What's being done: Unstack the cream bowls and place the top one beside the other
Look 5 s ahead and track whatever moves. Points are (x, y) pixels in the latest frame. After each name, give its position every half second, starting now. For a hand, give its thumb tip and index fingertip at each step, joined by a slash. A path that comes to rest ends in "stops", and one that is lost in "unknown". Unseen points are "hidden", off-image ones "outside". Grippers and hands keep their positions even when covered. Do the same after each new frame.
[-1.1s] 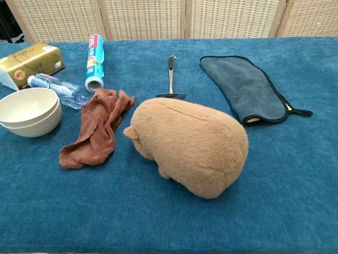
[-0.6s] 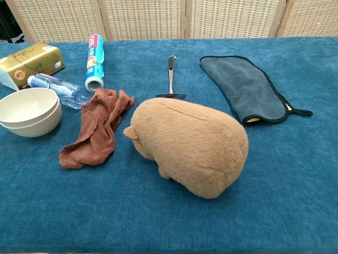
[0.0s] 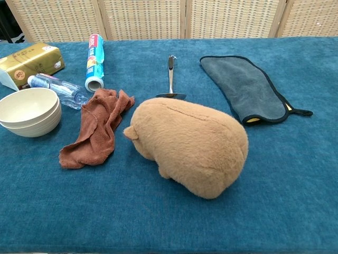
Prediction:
cream ribbed bowl: (29, 110) (29, 110) (29, 110) (29, 110) (29, 110) (29, 110) (28, 110) (25, 108) (16, 98) (11, 81) (4, 77)
black robot hand: outside outside outside (0, 124)/(6, 105) (3, 126)/(11, 108) (5, 126)/(11, 111) (7, 126)/(5, 118) (6, 128)/(3, 120) (6, 126)/(1, 119) (4, 118)/(0, 111) outside

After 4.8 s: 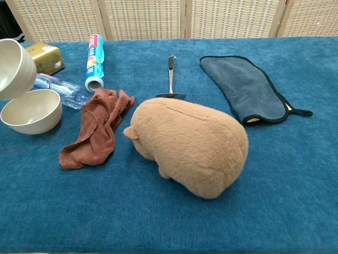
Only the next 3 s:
cream ribbed bowl: (6, 69) (2, 88) (0, 116) hidden (0, 152) stops

